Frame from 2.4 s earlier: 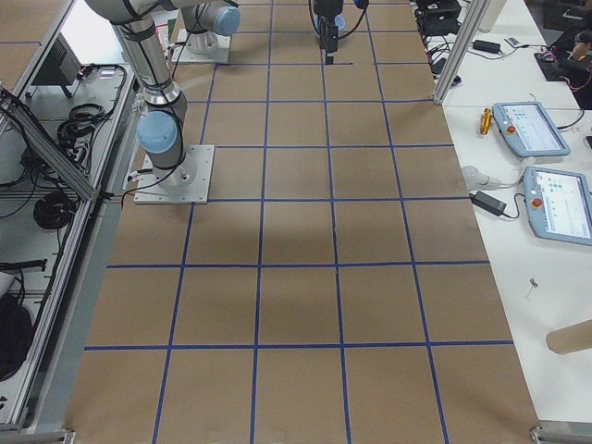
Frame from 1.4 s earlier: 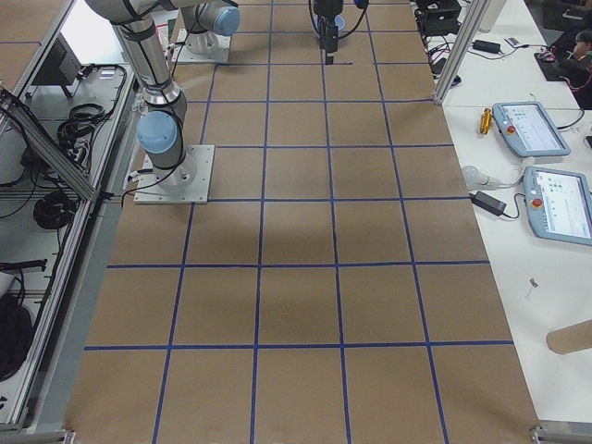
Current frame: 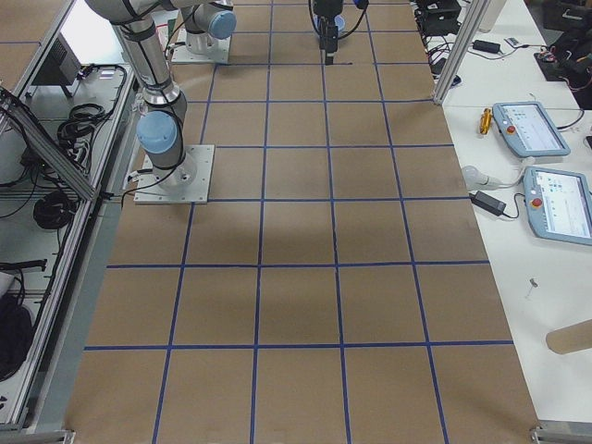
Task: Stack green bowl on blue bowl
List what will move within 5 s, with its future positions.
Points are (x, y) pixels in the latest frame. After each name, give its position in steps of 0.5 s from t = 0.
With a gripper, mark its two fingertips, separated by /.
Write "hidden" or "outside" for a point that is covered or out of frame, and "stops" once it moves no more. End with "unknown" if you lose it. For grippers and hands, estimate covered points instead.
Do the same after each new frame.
robot's left gripper: outside outside outside outside (311, 12)/(310, 13) (310, 20)/(309, 21) (310, 21)/(309, 22) (314, 12)/(306, 19) outside/(310, 2) outside outside

